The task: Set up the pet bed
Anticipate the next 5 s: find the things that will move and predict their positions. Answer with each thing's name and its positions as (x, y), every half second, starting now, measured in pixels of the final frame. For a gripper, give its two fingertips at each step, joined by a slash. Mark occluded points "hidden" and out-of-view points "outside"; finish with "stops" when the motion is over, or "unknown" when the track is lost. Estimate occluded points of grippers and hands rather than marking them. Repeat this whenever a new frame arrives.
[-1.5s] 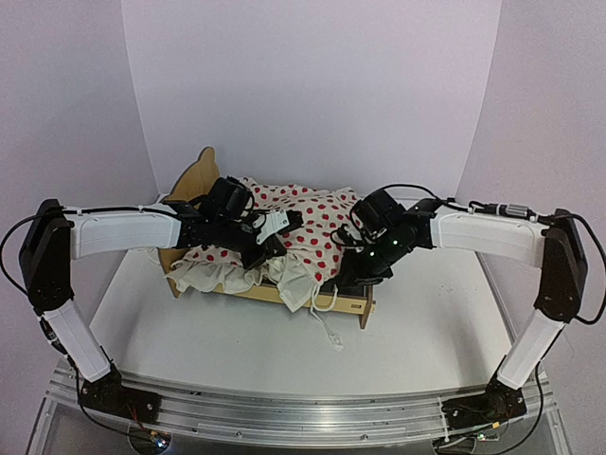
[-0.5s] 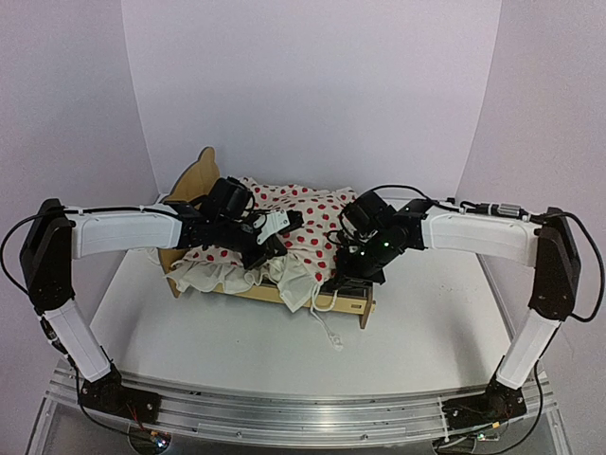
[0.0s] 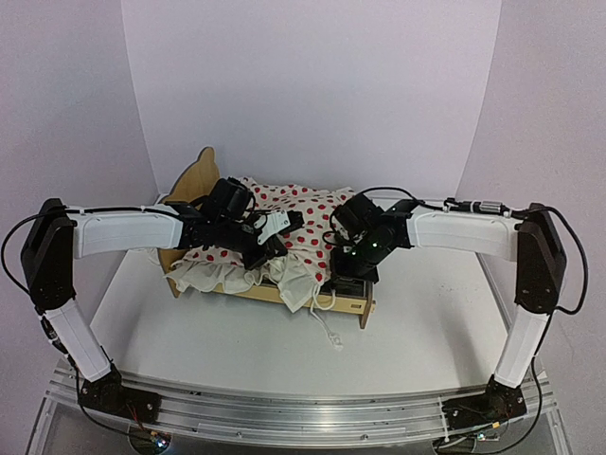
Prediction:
robot's left gripper: (285, 253)/(285, 253) (285, 253)/(285, 253) (285, 252)/(285, 253) (286, 250)/(286, 250) (285, 238)/(285, 238) stops
robot's right gripper: (333, 287)/(334, 287) (333, 294)/(342, 296) (335, 266)/(347, 267) (342, 276)/(344, 268) (339, 282)/(337, 273) (334, 295)/(330, 283) (329, 290)/(326, 281) (327, 285)/(327, 285) (332, 292)/(332, 291) (333, 291)/(333, 291) (339, 287)/(340, 287)

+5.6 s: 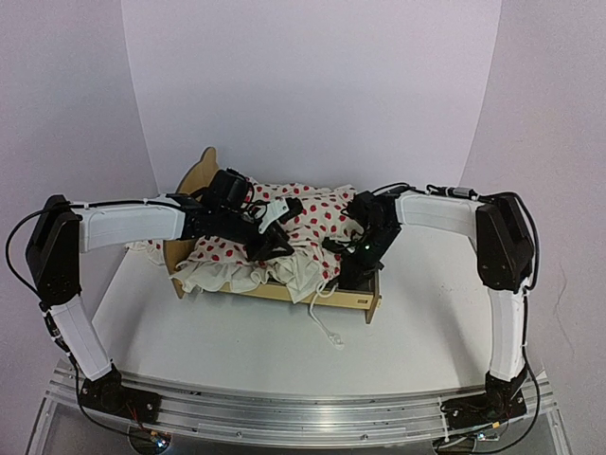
wooden pet bed frame: (270, 241) (270, 241) (270, 241) (270, 241) (271, 241) (275, 241) (272, 233) (261, 227) (237, 256) stops
strawberry print cushion with ties: (276, 232) (277, 233) (278, 233) (278, 233) (279, 233) (283, 234) (279, 227) (268, 222) (247, 249) stops
robot's left gripper: (287, 240)/(292, 252) (314, 258)/(312, 277) (329, 289)/(327, 305) (333, 293)/(333, 312) (336, 305)/(336, 318) (342, 306)/(342, 309) (355, 278)/(356, 280) (345, 262)/(346, 265) (306, 316)/(306, 319) (323, 298)/(323, 319) (289, 250)/(294, 272)
robot's right gripper: (343, 292)/(343, 292) (333, 295)/(341, 290) (355, 281)/(365, 275) (378, 281)/(390, 276) (391, 287)/(404, 281) (391, 306)/(404, 302) (389, 299)/(396, 292) (382, 290)/(388, 282) (379, 290)/(386, 286) (370, 288)/(378, 288) (347, 274)/(355, 273)

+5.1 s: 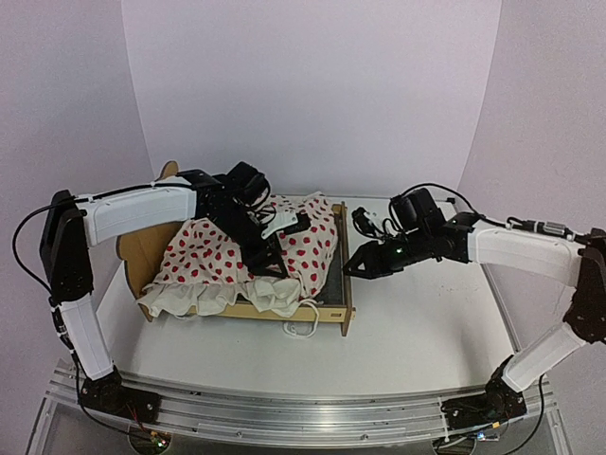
wooden pet bed frame: (237, 256) (237, 256) (237, 256) (237, 256) (237, 257) (238, 257) (239, 258) (240, 259) (240, 259) (240, 259) (254, 247)
strawberry print cushion with ties: (247, 249) (244, 248) (244, 247) (244, 247) (244, 247) (244, 249) (245, 251) (246, 251) (249, 251) (249, 251) (261, 243)
robot's left gripper: (281, 255)/(286, 277) (277, 270)/(277, 270) (269, 252)/(269, 252) (264, 257)/(264, 257) (261, 257)/(261, 257) (266, 256)/(266, 257) (267, 257)/(271, 267) (268, 257)/(272, 268) (271, 261)/(273, 278) (266, 256)/(262, 281) (245, 268)/(245, 294)
robot's right gripper: (344, 272)/(352, 271) (329, 290)/(333, 286) (315, 297)/(318, 290) (302, 302)/(307, 293) (299, 302)/(299, 302) (312, 313)/(312, 313) (305, 319)/(307, 315) (319, 301)/(323, 290) (334, 299)/(343, 287) (340, 306)/(357, 296) (358, 265)/(373, 261)

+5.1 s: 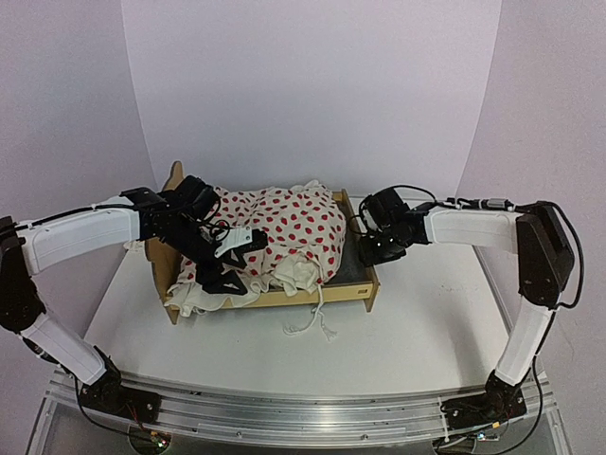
robot's left gripper: (244, 267)/(245, 293) (224, 283)/(225, 305) (211, 296)/(211, 297) (203, 289)/(203, 289) (194, 288)/(194, 288) (208, 272)/(209, 291) (227, 238)/(230, 261) (275, 262)/(275, 288) (327, 327)/(323, 354) (353, 334)/(357, 357) (352, 343)/(352, 344)
robot's right gripper: (360, 258)/(376, 254) (330, 267)/(348, 260) (318, 279)/(319, 279) (372, 268)/(372, 268) (368, 277)/(384, 274) (346, 327)/(363, 320) (327, 327)/(339, 324) (365, 344)/(365, 344) (376, 356)/(377, 356) (377, 354)/(377, 354) (383, 351)/(384, 351)

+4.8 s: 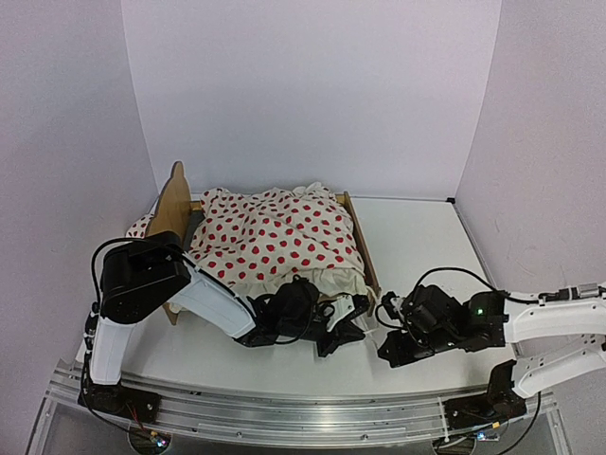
robot's left gripper: (362, 336)/(362, 336) (345, 339)/(349, 356) (356, 315)/(355, 346) (363, 327)/(362, 339) (357, 314)/(357, 315) (350, 310)/(350, 310) (348, 306)/(348, 306) (342, 319)/(342, 319) (339, 329)/(340, 352) (351, 308)/(360, 321) (356, 300)/(361, 305)
robot's right gripper: (380, 354)/(380, 354) (383, 353)/(383, 353) (373, 349)/(373, 349) (363, 343)/(363, 343) (362, 331)/(378, 330) (343, 342)/(360, 338) (338, 340)/(342, 340) (376, 326)/(377, 326) (369, 332)/(370, 332) stops

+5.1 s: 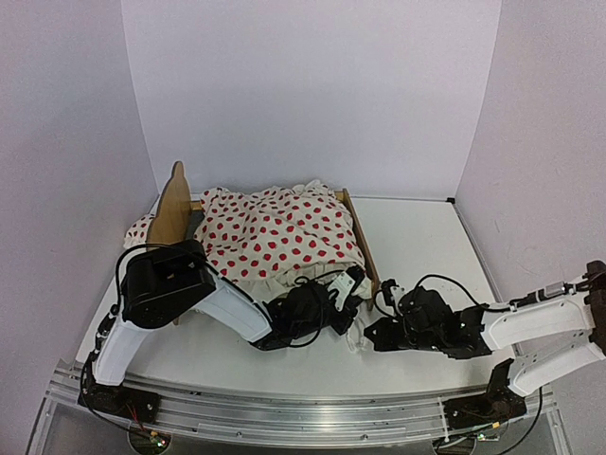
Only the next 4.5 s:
robot's left gripper: (360, 298)/(360, 298) (356, 305)/(356, 305) (348, 315)/(348, 316) (327, 324)/(330, 339) (314, 302)/(319, 314) (324, 307)/(325, 319) (327, 312)/(327, 321) (326, 307)/(327, 317) (329, 311)/(329, 311) (328, 306)/(328, 306)
robot's right gripper: (366, 331)/(367, 331) (362, 304)/(362, 304) (345, 303)/(345, 303) (335, 307)/(336, 307) (333, 310)/(333, 310) (332, 312)/(332, 312) (333, 312)/(333, 312) (332, 310)/(332, 310) (332, 309)/(332, 309) (346, 302)/(353, 296)

